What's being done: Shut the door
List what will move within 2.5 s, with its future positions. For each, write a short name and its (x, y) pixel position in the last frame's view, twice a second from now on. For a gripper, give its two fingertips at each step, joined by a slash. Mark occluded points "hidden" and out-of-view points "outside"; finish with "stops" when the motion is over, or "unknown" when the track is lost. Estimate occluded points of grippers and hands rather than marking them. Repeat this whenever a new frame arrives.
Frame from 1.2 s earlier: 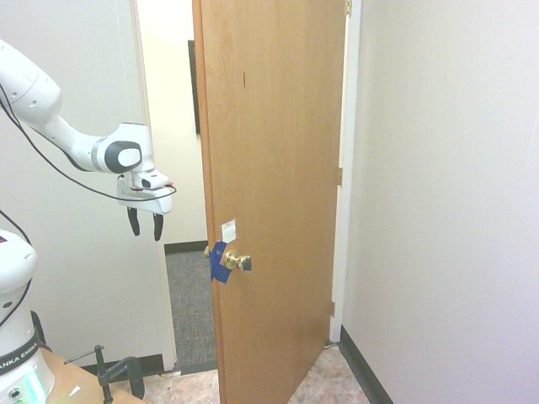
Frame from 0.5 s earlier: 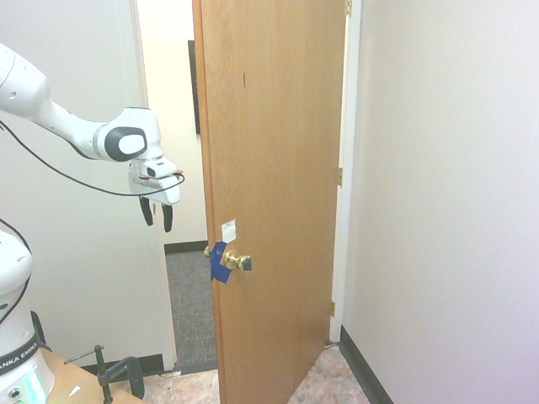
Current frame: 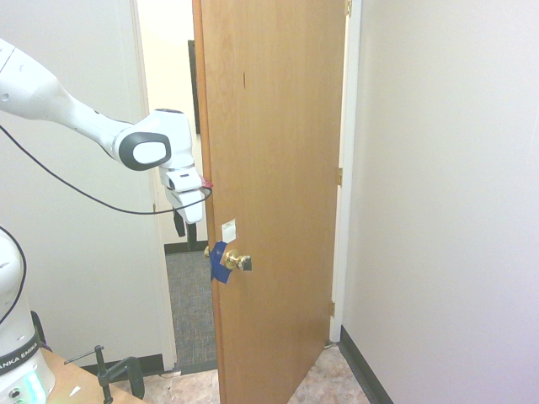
wooden door: (273, 194) (273, 194) (273, 194) (273, 194) (258, 188) (248, 178)
robot gripper: (182, 236)/(192, 249) (200, 246)/(207, 262) (212, 252)/(216, 268) (234, 252)/(241, 266) (218, 226)/(229, 236) (174, 199)/(189, 204)

